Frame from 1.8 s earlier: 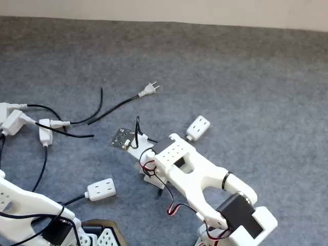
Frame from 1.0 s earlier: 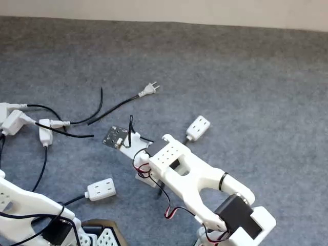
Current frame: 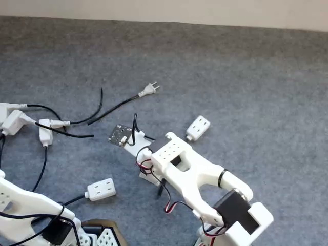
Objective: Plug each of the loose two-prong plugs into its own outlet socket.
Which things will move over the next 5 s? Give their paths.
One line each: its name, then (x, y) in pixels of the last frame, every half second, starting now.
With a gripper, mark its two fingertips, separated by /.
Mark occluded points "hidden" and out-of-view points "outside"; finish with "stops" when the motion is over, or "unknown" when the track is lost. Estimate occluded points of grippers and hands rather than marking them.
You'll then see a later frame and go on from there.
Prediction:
white two-prong plug with black cord: hidden hidden hidden hidden hidden (133, 157) (137, 156) (145, 166) (148, 172) (147, 173) hidden
left gripper: outside outside (37, 128)/(22, 126) (103, 146)/(85, 141) (122, 151)/(104, 147) (130, 153)/(113, 150) (137, 154)/(121, 151) (123, 150)/(104, 148) (115, 149)/(95, 147) (116, 153)/(97, 150) (116, 153)/(97, 150)
right gripper: (151, 176)/(156, 168) (152, 169)/(156, 162) (141, 162)/(147, 155) (139, 168)/(144, 161) (138, 167)/(142, 160) (137, 164)/(142, 157) (141, 162)/(146, 155) (152, 171)/(157, 164) (157, 179)/(161, 171) (153, 181)/(158, 172) (151, 182)/(156, 172)

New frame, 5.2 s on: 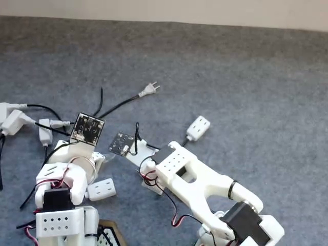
white two-prong plug with black cord: hidden (144, 174) (134, 161) (133, 164) (134, 158) (137, 160) hidden hidden hidden hidden hidden
left gripper: (116, 153)/(97, 150) (116, 153)/(97, 150) (115, 142)/(87, 143) (128, 157)/(102, 151) (125, 160)/(101, 152) (65, 143)/(45, 139) (15, 136)/(3, 129) outside outside outside outside
right gripper: (152, 182)/(157, 173) (151, 180)/(155, 172) (140, 168)/(145, 161) (138, 170)/(142, 163) (139, 164)/(144, 156) (134, 160)/(139, 153) (120, 159)/(123, 152) (109, 174)/(109, 167) (108, 182)/(107, 175) (109, 182)/(107, 175) (110, 183)/(108, 175)

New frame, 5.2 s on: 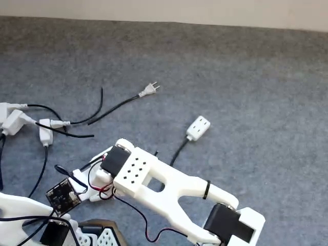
white two-prong plug with black cord: hidden hidden hidden hidden (135, 156) (136, 163) (136, 168) (134, 163) hidden hidden (135, 154)
left gripper: outside outside outside outside (79, 125)/(54, 114) (80, 128)/(56, 117) (79, 132)/(55, 121) (75, 131)/(52, 121) (75, 132)/(52, 122) (77, 135)/(54, 124) (88, 137)/(65, 126)
right gripper: (111, 183)/(109, 176) (110, 183)/(109, 176) (122, 172)/(123, 164) (134, 159)/(138, 152) (139, 161)/(143, 154) (142, 170)/(147, 162) (142, 174)/(147, 166) (140, 174)/(146, 163) (140, 177)/(146, 167) (140, 173)/(144, 165) (139, 162)/(144, 155)

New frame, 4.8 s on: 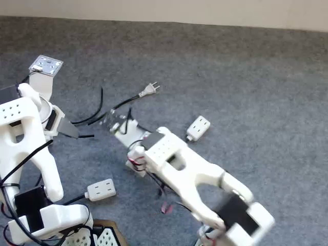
left gripper: (78, 137)/(55, 126) (104, 143)/(86, 129) (119, 153)/(106, 137) (127, 161)/(113, 147) (103, 146)/(83, 139) (38, 139)/(22, 133) outside outside outside outside outside
right gripper: (138, 165)/(143, 158) (140, 160)/(145, 153) (140, 160)/(144, 152) (139, 160)/(143, 153) (135, 161)/(140, 154) (118, 162)/(123, 154) (107, 172)/(112, 165) (103, 184)/(108, 177) (104, 186)/(108, 179) stops

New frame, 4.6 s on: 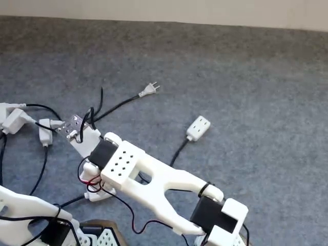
right gripper: (105, 187)/(110, 179) (105, 187)/(109, 179) (104, 187)/(109, 180) (102, 188)/(107, 181) (100, 190)/(105, 183) (101, 191)/(106, 183) (103, 189)/(108, 182) (104, 189)/(109, 182) (104, 189)/(109, 182) (105, 188)/(111, 181) (126, 160)/(134, 153)

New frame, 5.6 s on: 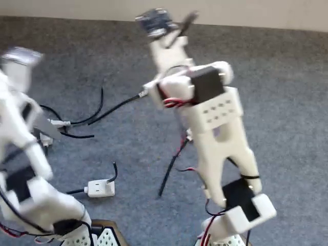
white two-prong plug with black cord: (109, 186) (109, 186) (109, 186) (106, 172) hidden (43, 114) (55, 118) (69, 119) (75, 118) stops
white outlet socket with black cord: (101, 188) (101, 188) (101, 188) (99, 178) (72, 149) (49, 129) hidden (63, 127) stops
left gripper: (60, 138)/(37, 128) (84, 200)/(71, 173) (95, 203)/(84, 179) (96, 190)/(89, 172) (72, 160)/(63, 148) (51, 140)/(39, 130) (59, 118)/(45, 111) (117, 107)/(103, 99) (169, 124)/(160, 109) (186, 138)/(180, 120) (193, 143)/(189, 125)
right gripper: (167, 105)/(180, 99) (198, 140)/(209, 137) (197, 164)/(208, 160) (197, 165)/(208, 161) (196, 166)/(206, 162) (195, 167)/(205, 163) (195, 167)/(206, 164) (216, 161)/(227, 159) (234, 157)/(245, 157) stops

